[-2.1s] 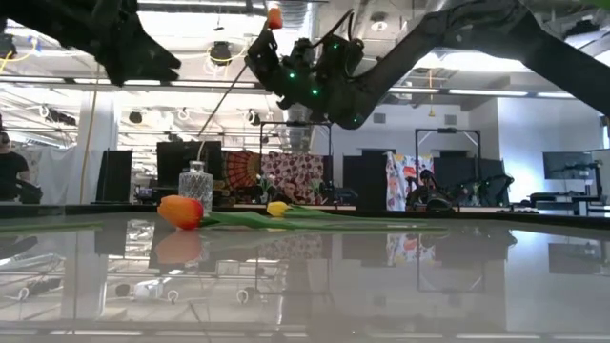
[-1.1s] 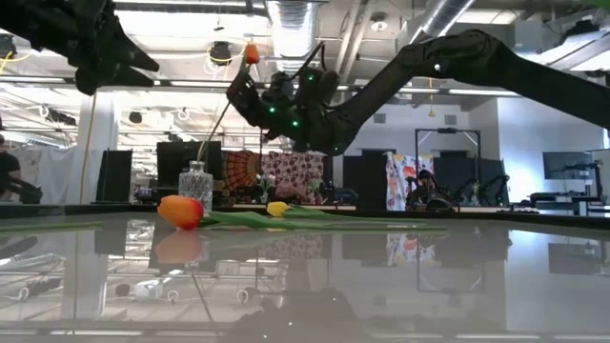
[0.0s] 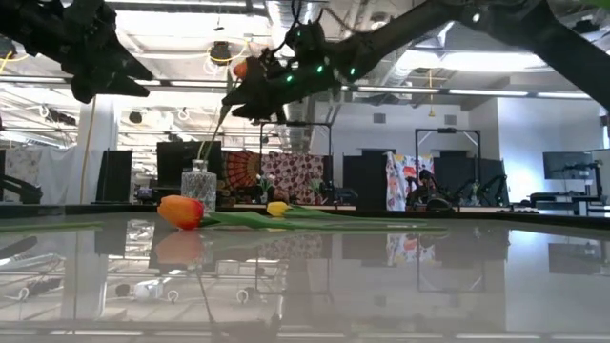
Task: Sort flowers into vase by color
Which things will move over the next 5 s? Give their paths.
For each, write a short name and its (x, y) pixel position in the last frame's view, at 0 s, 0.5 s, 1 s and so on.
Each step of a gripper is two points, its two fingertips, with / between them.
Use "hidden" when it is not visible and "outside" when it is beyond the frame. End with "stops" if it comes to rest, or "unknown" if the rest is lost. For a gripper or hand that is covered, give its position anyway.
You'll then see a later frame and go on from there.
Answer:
red-orange tulip: (267, 219) (267, 219) (267, 219) (267, 219) (267, 219) (267, 219) (274, 219) (288, 189) hidden hidden hidden
robot's left gripper: (150, 94)/(153, 80) (150, 134)/(151, 118) (169, 122)/(163, 105) (245, 128)/(240, 118) (304, 204)/(301, 206) (285, 242)/(281, 246) (278, 248)/(278, 248) (326, 184)/(326, 184) (352, 27)/(352, 27) outside outside
robot's right gripper: (220, 99)/(229, 110) (289, 96)/(292, 112) (334, 126)/(311, 133) (401, 128)/(386, 137) (439, 117)/(417, 126) (482, 85)/(452, 96) (552, 64)/(526, 68) (545, 67)/(517, 70) (570, 60)/(538, 70) (571, 56)/(538, 69) (571, 54)/(538, 69)

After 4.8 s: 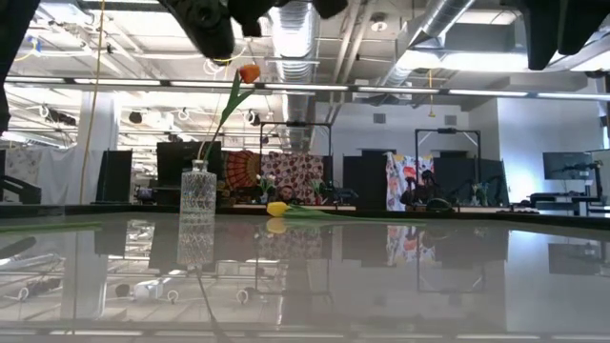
robot's left gripper: outside outside outside outside (248, 28)/(248, 28) (229, 76)/(229, 76) (229, 86)/(229, 86) (228, 84)/(228, 84) (227, 86)/(227, 85) (227, 85)/(227, 84) (225, 81)/(225, 80)
robot's right gripper: (571, 54)/(538, 69) (572, 54)/(538, 69) (534, 64)/(510, 72) (434, 74)/(421, 60) (345, 70)/(328, 46) (268, 36)/(255, 7) (251, 96)/(239, 71) (246, 89)/(246, 89) (242, 88)/(239, 79) (244, 96)/(234, 74) (241, 88)/(240, 87)

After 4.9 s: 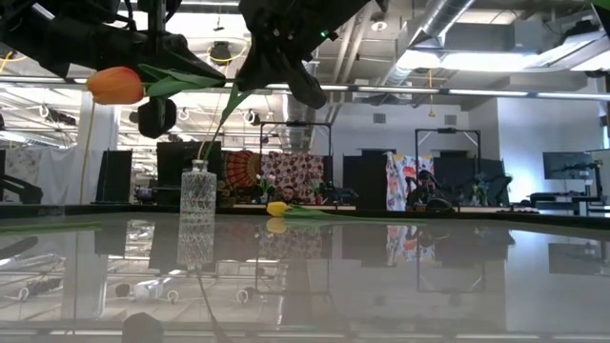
red-orange tulip: (172, 82) (221, 39) (253, 12) (223, 45) (222, 53) (221, 53) (205, 49) (189, 49) (197, 68) (200, 95) (204, 117)
robot's left gripper: (224, 80)/(224, 80) (225, 57)/(223, 36) (205, 55)/(202, 38) (213, 43)/(207, 28) (231, 52)/(226, 37) (232, 50)/(232, 49) (212, 62)/(212, 62) (197, 49)/(197, 49) (205, 78)/(205, 78) (210, 111)/(210, 111) (201, 129)/(207, 128)
robot's right gripper: (241, 90)/(238, 82) (259, 107)/(259, 106) outside (212, 48)/(212, 49) (213, 61)/(213, 62) (211, 58)/(213, 64) (237, 81)/(239, 101) (228, 98)/(228, 119) (227, 95)/(227, 117) (233, 107)/(233, 128) (275, 154)/(278, 167)

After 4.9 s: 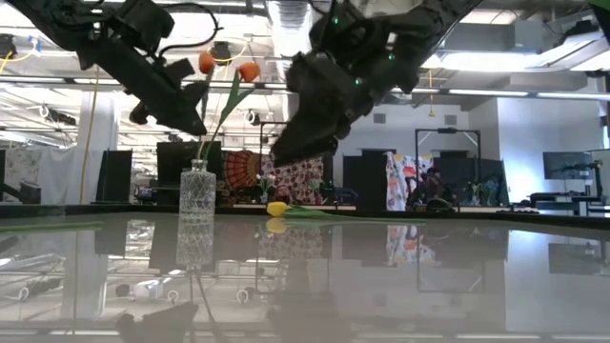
yellow tulip: (322, 213) (322, 213) (322, 213) (313, 206) (289, 170) (228, 56) (215, 30) (214, 30) (214, 28) (211, 23) (175, 31)
robot's left gripper: (201, 133)/(205, 133) (185, 105)/(194, 97) (193, 123)/(192, 109) (186, 136)/(183, 123) (184, 135)/(179, 119) (188, 89)/(178, 69) (204, 21)/(191, 1) (223, 16)/(216, 0) (222, 16)/(222, 15) (225, 27)/(225, 27) (189, 31)/(189, 31)
robot's right gripper: (269, 147)/(271, 161) (301, 179)/(308, 185) (331, 203)/(338, 202) (342, 226)/(346, 224) (313, 180)/(313, 180) (224, 57)/(225, 57) (213, 24)/(213, 24) (213, 23)/(213, 23) (214, 23)/(214, 24) (221, 36)/(224, 45) (255, 122)/(260, 131)

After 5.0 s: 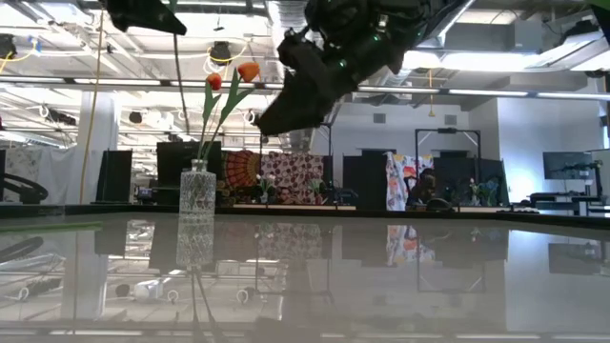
yellow tulip: (175, 31) (182, 48) (184, 73) (186, 98) (184, 108) (180, 114) stops
yellow tulip: (33, 228) (33, 228) (33, 228) (33, 228) (33, 228) (33, 228) (33, 228) (33, 228) (36, 228) (60, 213) (147, 158)
robot's left gripper: (189, 31)/(189, 31) (191, 46)/(191, 46) (198, 73)/(198, 73) (196, 106)/(196, 106) (193, 121)/(196, 120) (150, 119)/(159, 113) (102, 139)/(101, 119) outside outside outside (219, 117)/(219, 117)
robot's right gripper: (255, 122)/(260, 131) (263, 138)/(267, 142) (263, 138)/(266, 142) (271, 147)/(274, 151) (284, 155)/(286, 158) (303, 137)/(306, 142) (298, 114)/(297, 124) (298, 101)/(295, 113) (298, 99)/(295, 112) (298, 100)/(296, 114) (295, 57)/(285, 71)

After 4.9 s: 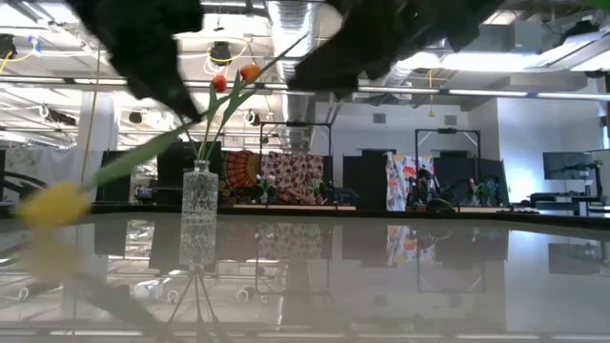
yellow tulip: (138, 155) (181, 168) (201, 164) (207, 146) (207, 130) (227, 66) (261, 16) (291, 3) hidden hidden hidden
robot's left gripper: (193, 123)/(193, 123) (254, 142)/(254, 142) (269, 132)/(269, 132) (269, 131)/(269, 131) (273, 130)/(273, 130) (247, 125)/(243, 115) (226, 86)/(215, 77) outside outside outside outside
robot's right gripper: (296, 75)/(290, 91) (291, 75)/(278, 64) (303, 119)/(296, 105) (309, 127)/(308, 125) (323, 142)/(323, 141) (336, 142)/(336, 142) (302, 20)/(302, 20) outside outside outside (262, 2)/(264, 16)

